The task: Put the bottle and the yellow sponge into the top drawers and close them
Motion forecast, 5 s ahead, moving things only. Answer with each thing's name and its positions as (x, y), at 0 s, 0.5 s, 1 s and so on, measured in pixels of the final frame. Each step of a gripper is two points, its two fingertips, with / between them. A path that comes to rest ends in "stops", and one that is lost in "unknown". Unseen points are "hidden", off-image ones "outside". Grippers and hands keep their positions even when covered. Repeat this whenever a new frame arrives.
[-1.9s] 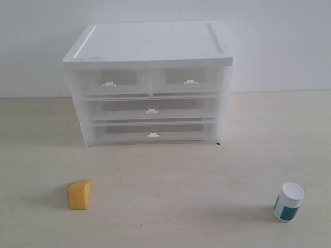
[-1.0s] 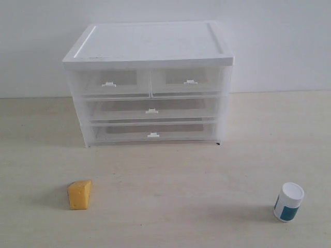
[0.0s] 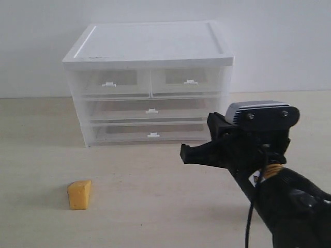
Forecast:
small clear plastic drawer: (188, 79) (188, 79) (188, 79) (188, 79) (188, 79) (188, 79) (188, 79) (193, 87) (196, 97) (198, 105) (198, 105)
robot's right gripper: (212, 118)/(212, 118) (194, 99)/(195, 99) (172, 83)/(205, 82) (178, 83)/(209, 82) (175, 75)/(205, 74) (183, 84)/(199, 83) (185, 86)/(198, 85) (191, 97)/(205, 95) (185, 115)/(200, 114) (181, 132)/(211, 129) (179, 192)/(215, 176)

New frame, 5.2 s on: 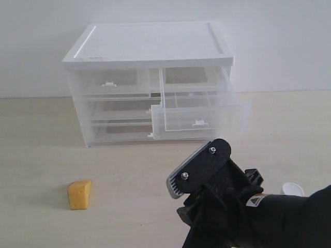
white bottle with teal label: (289, 202) (289, 202) (289, 202) (289, 202) (289, 202) (298, 196) (307, 191) (295, 165) (213, 80) (194, 87) (192, 98)
robot's right gripper: (180, 211)/(185, 206) outside (301, 225)/(302, 224) (297, 185)/(321, 169) (271, 203)/(305, 182) (268, 206)/(295, 190) (278, 208)/(292, 199) (295, 152)/(312, 143) (201, 69)/(215, 68) (180, 78)/(192, 77) (174, 87)/(185, 85)

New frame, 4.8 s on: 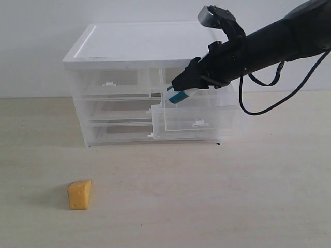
white bottle with teal label: (188, 90) (197, 110) (198, 114) (198, 114) (198, 114) (198, 114) (193, 106) (188, 98) (188, 97) (190, 90) (190, 90)
small clear plastic drawer: (198, 105) (201, 106) (201, 106) (201, 106) (201, 106) (201, 106) (195, 100) (191, 94) (190, 92) (191, 88) (191, 88)
robot's right gripper: (175, 85)/(186, 84) (170, 86)/(190, 82) (183, 50)/(201, 44) (235, 56)/(235, 56) (238, 128)/(238, 128) (212, 133)/(213, 133) (198, 110)/(198, 110) (188, 97)/(188, 97) (201, 108)/(201, 108) (213, 103)/(213, 103) (198, 95)/(198, 95)

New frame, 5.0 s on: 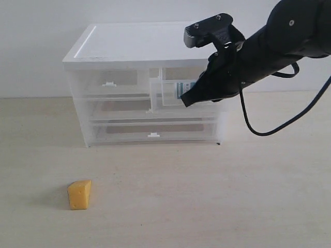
white bottle with teal label: (190, 90) (188, 85) (187, 79) stops
small clear plastic drawer: (191, 88) (190, 84) (189, 81) stops
robot's right gripper: (198, 95)/(198, 95) (195, 80)/(195, 80) (196, 94)/(196, 94) (292, 100)/(292, 100) outside outside outside outside outside outside outside

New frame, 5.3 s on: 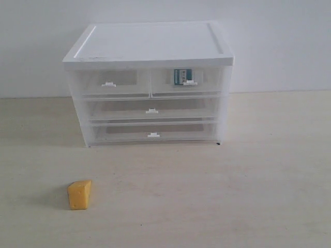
robot's left gripper: outside outside outside outside outside outside (59, 92)/(61, 92) (93, 99)/(120, 106) (99, 92)/(126, 95) (93, 101)/(121, 103) (94, 82)/(123, 85)

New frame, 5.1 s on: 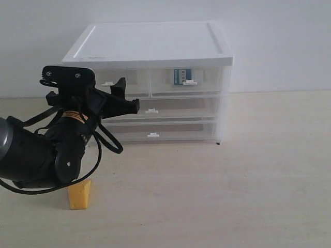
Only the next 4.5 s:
small clear plastic drawer: (111, 81) (111, 82) (110, 83) (110, 84) (107, 89) (104, 95) (99, 101) (98, 105) stops
robot's left gripper: (95, 78)/(124, 81) (94, 81)/(122, 82) (103, 81)/(117, 81) (99, 84)/(114, 85) (96, 92)/(112, 93) (95, 104)/(111, 105) (85, 113)/(103, 114) (88, 117)/(110, 119) (87, 124)/(130, 131) (91, 145)/(134, 154)

